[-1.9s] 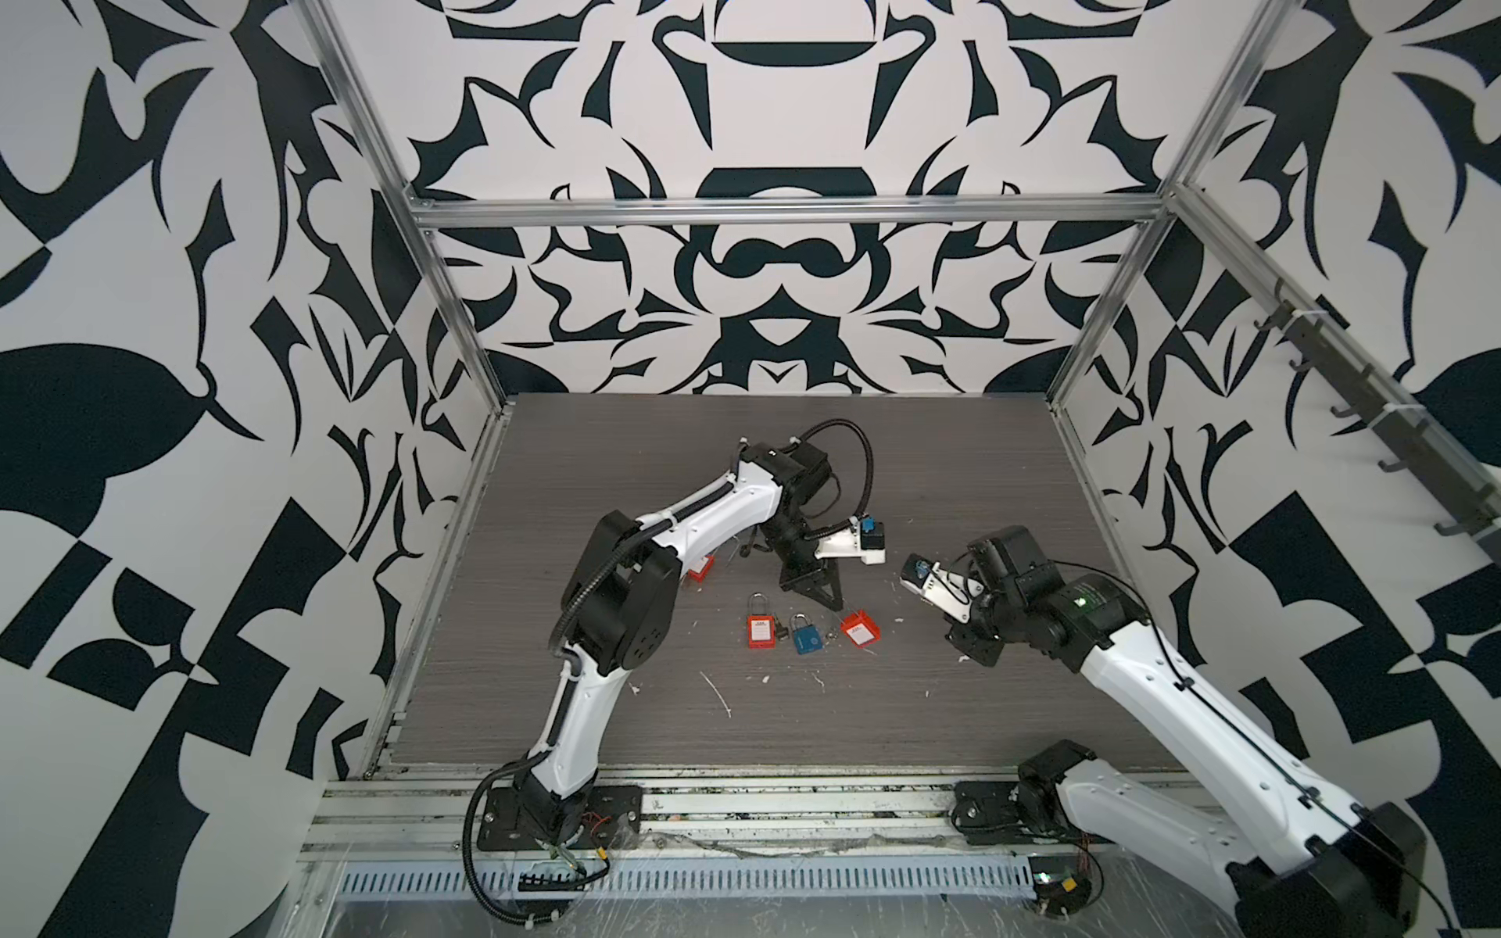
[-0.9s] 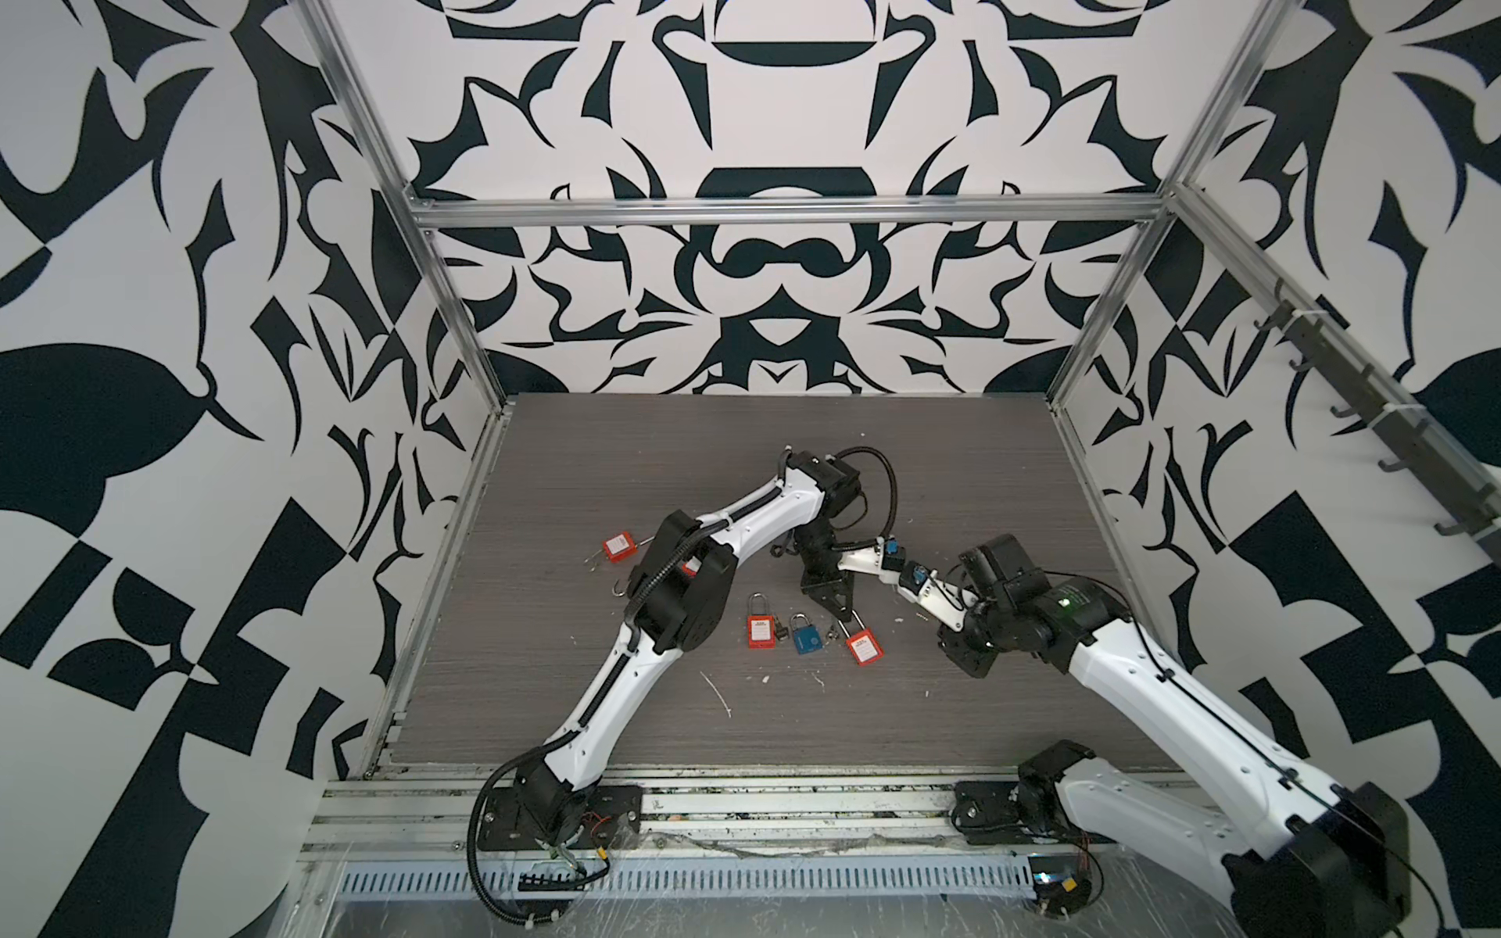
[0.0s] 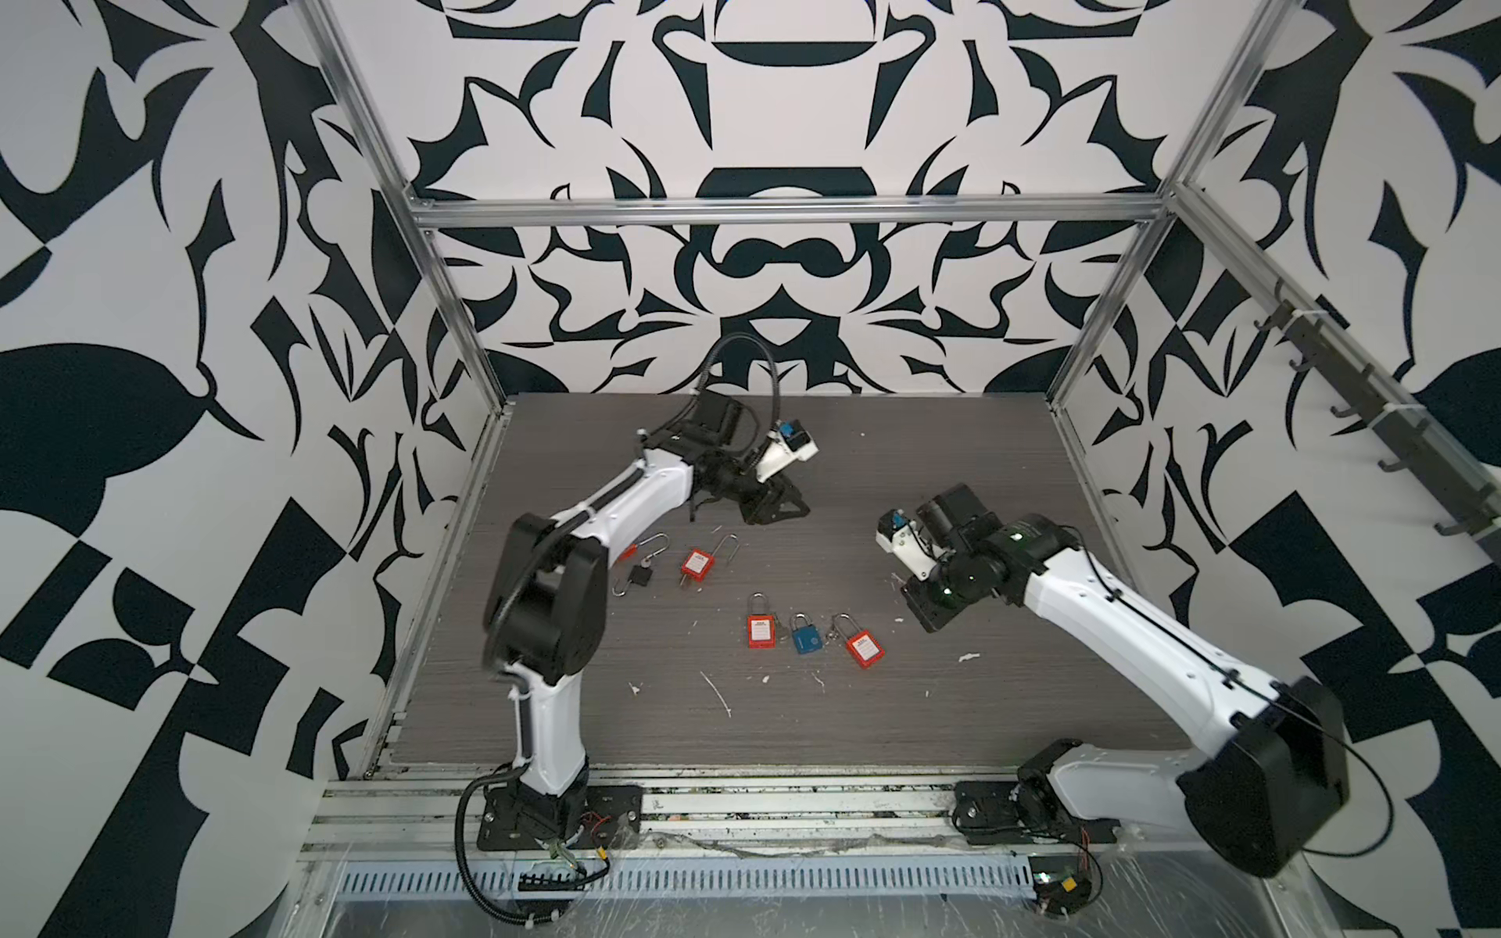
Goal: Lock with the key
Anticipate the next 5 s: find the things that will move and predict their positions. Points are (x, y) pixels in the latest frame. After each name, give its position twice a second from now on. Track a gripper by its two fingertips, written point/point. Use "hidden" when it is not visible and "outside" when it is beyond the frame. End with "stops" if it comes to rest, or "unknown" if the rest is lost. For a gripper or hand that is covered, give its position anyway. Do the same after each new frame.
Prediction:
robot's left gripper: (803, 500)/(810, 515) (772, 554)/(780, 572) (770, 559)/(778, 576) (769, 561)/(777, 579) (760, 566)/(770, 584) (754, 567)/(764, 586) (737, 563)/(751, 580) (707, 556)/(729, 572) (688, 554)/(715, 565) (685, 548)/(714, 557) (699, 570)/(728, 571)
robot's right gripper: (912, 604)/(913, 604) (895, 639)/(895, 638) (882, 644)/(885, 643) (873, 631)/(903, 621) (856, 647)/(887, 635) (847, 648)/(875, 640) (850, 645)/(873, 640) (845, 635)/(872, 629) (848, 605)/(883, 599) stops

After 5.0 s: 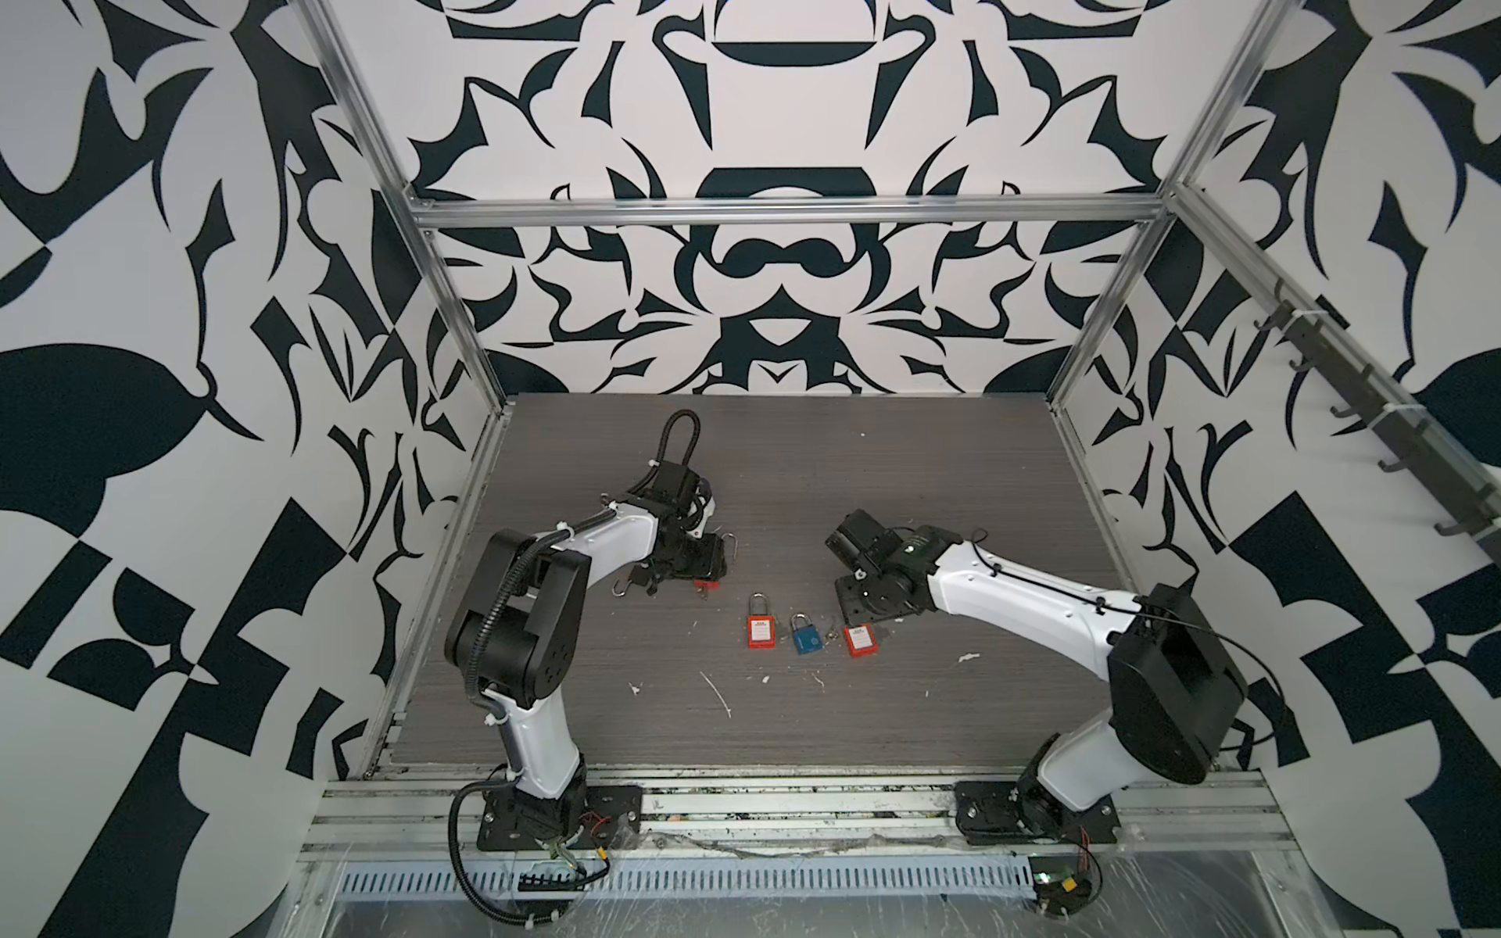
red padlock: (708, 572) (734, 575) (734, 575) (734, 575) (734, 575) (737, 575) (743, 575) (753, 575) (762, 577) hidden (811, 589)
small key: (704, 593) (732, 596) (732, 596) (732, 596) (732, 596) (736, 596) (744, 596) (758, 596) (772, 596) hidden hidden
robot's left gripper: (697, 570)/(725, 571) (728, 555)/(755, 553) (651, 509)/(681, 507) (634, 515)/(665, 511) (637, 528)/(668, 523) (639, 529)/(670, 524) (642, 532)/(672, 526) (645, 533)/(675, 527) (656, 526)/(684, 527) (719, 530)/(733, 557) (771, 550)/(774, 582)
robot's right gripper: (849, 607)/(884, 599) (837, 593)/(870, 583) (754, 567)/(786, 553) (724, 567)/(760, 557) (722, 571)/(759, 566) (718, 571)/(754, 567) (733, 578)/(762, 572) (740, 578)/(760, 571) (758, 563)/(776, 549) (809, 588)/(815, 563) (820, 603)/(821, 575)

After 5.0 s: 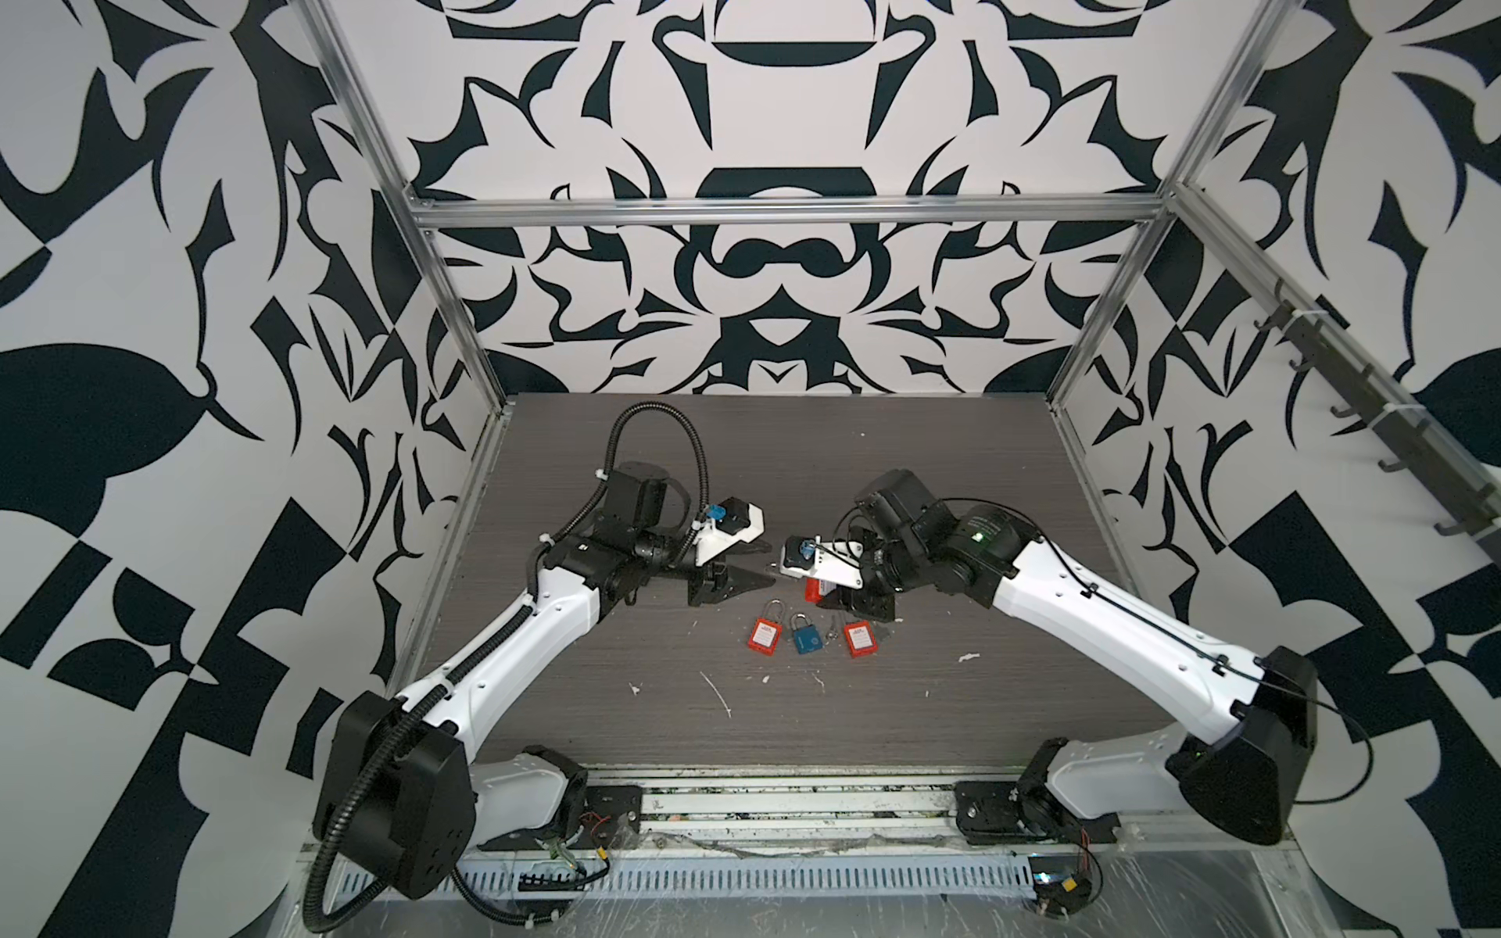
red padlock: (811, 589) (817, 594) (823, 597) (832, 597) (836, 599) stops
robot's left gripper: (771, 550)/(774, 582) (782, 577)/(782, 584) (789, 587)/(789, 590) (794, 589)/(794, 592) (797, 592)/(797, 594) (799, 597)/(799, 599) (800, 586)/(800, 606) (808, 605)/(808, 608) (819, 616)/(819, 618) (818, 617)/(818, 620) (808, 606)/(807, 608)
robot's right gripper: (820, 603)/(821, 575) (824, 609)/(824, 582) (827, 623)/(826, 585) (853, 628)/(855, 575) (850, 625)/(850, 589) (843, 613)/(843, 599) (849, 620)/(849, 606) (851, 623)/(851, 609) (849, 631)/(848, 617) (844, 628)/(842, 615) (845, 620)/(848, 573)

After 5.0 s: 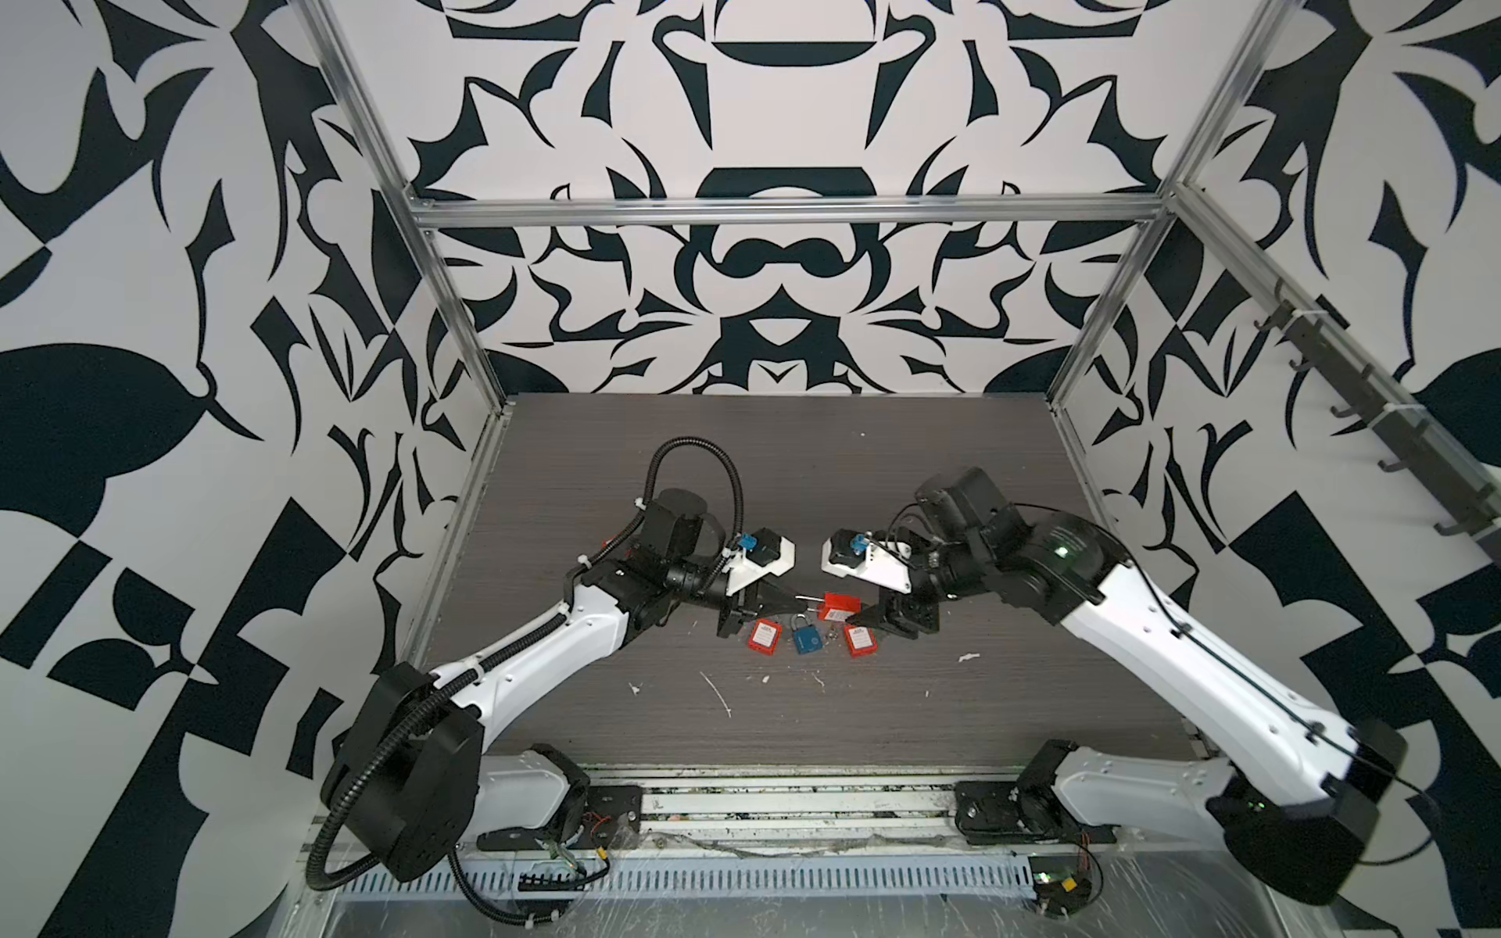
red padlock: (837, 607) (842, 610) (840, 616) (842, 616) (846, 615) (849, 616) (846, 620) (837, 620) (803, 617) (746, 627) (707, 639)
robot's left gripper: (807, 605)/(807, 607) (810, 606)/(810, 609) (810, 611)/(810, 613) (813, 609)/(813, 612) (815, 603)/(815, 605) (817, 609)/(817, 611) (815, 613)/(815, 616) (807, 610)/(807, 613) (781, 613)/(781, 615) (728, 606)/(728, 608) (693, 626)/(693, 628)
robot's right gripper: (849, 619)/(852, 571) (877, 621)/(883, 578) (865, 624)/(868, 590) (872, 644)/(874, 609) (868, 626)/(872, 593) (888, 633)/(890, 605) (874, 631)/(874, 624) (872, 628)/(872, 627) (897, 635)/(897, 634) (890, 605)/(891, 604) (867, 602)/(868, 602)

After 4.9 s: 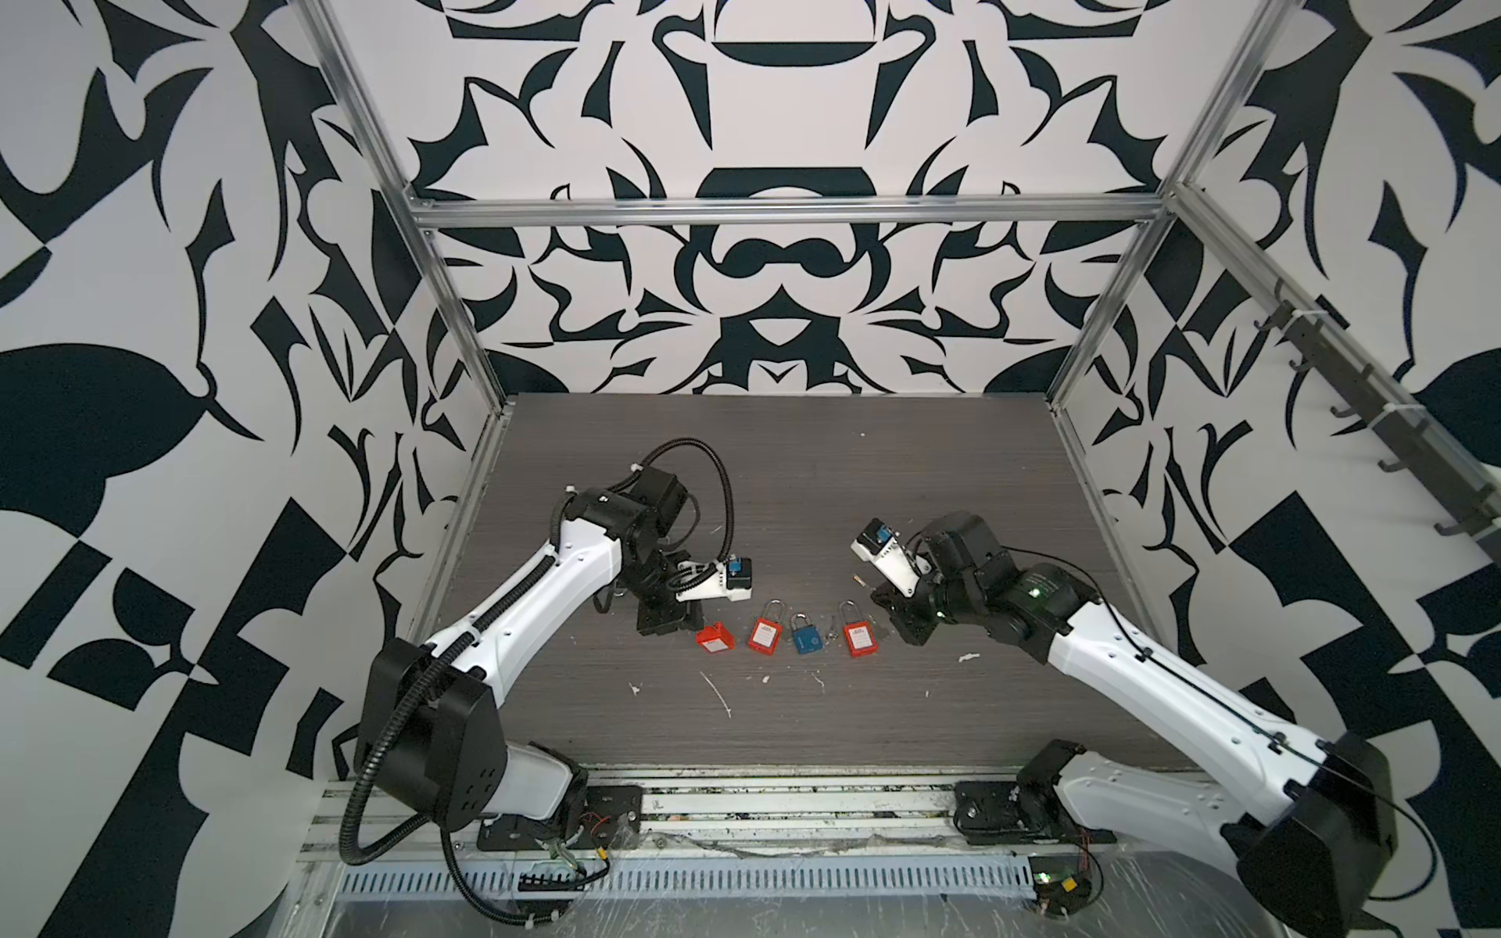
small key: (873, 598) (859, 606) (850, 615) (847, 615) (834, 614) (774, 602) (742, 619) (727, 631) stops
robot's left gripper: (699, 625)/(699, 627) (679, 635)/(679, 637) (687, 628)/(687, 630) (700, 609)/(700, 619) (707, 578)/(711, 600) (666, 484)/(708, 518) (624, 495)/(679, 497) (623, 519)/(677, 516) (619, 538)/(674, 532) (612, 546)/(668, 537) (618, 566)/(674, 559)
robot's right gripper: (874, 598)/(874, 597) (858, 606)/(859, 606) (851, 619)/(852, 618) (850, 621)/(851, 621) (838, 616)/(839, 616) (771, 596)/(771, 595) (740, 624)/(741, 624) (733, 634)/(737, 634) (725, 636)/(738, 634) (750, 570)/(767, 564) (791, 580)/(812, 569)

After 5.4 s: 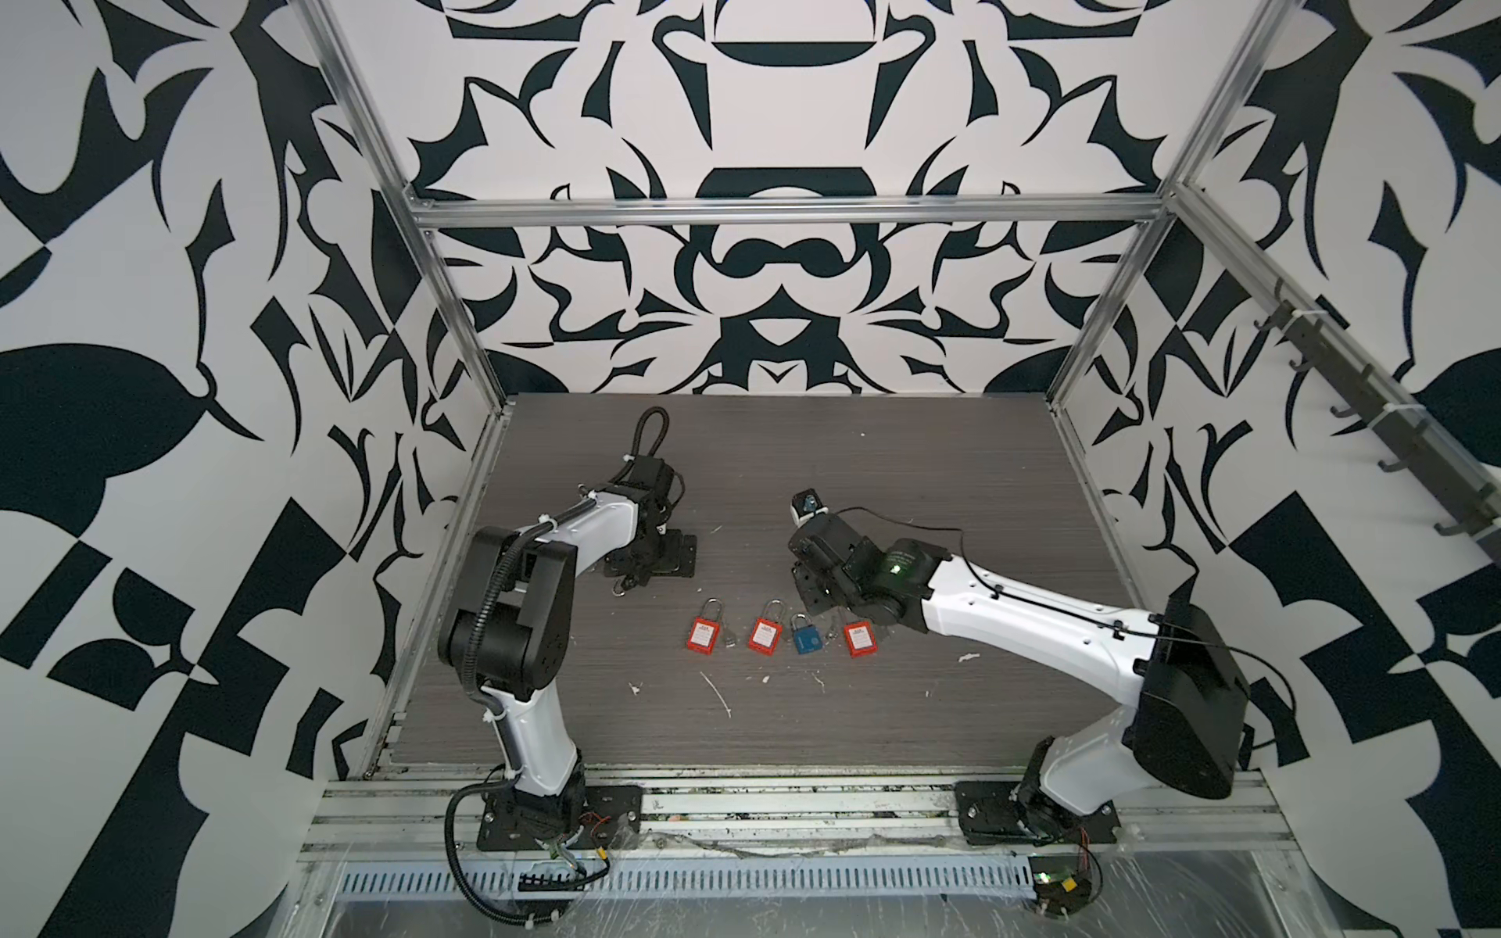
small black padlock: (643, 575) (661, 586) (659, 586) (659, 586) (659, 586) (659, 586) (659, 586) (666, 585) (701, 562) (761, 541) (783, 558)
robot's left gripper: (633, 569)/(688, 570) (679, 572)/(730, 590) (641, 532)/(698, 531) (555, 573)/(602, 538) (558, 577)/(603, 540) (558, 577)/(603, 541) (559, 580)/(604, 543) (559, 578)/(605, 541) (582, 568)/(623, 540) (676, 551)/(709, 559) (743, 560)/(748, 596)
robot's right gripper: (805, 571)/(826, 562) (813, 563)/(830, 555) (768, 577)/(783, 558) (669, 575)/(679, 554) (661, 597)/(671, 576) (650, 599)/(660, 575) (652, 598)/(658, 580) (655, 598)/(659, 582) (691, 560)/(695, 545) (769, 554)/(770, 539) (795, 587)/(793, 570)

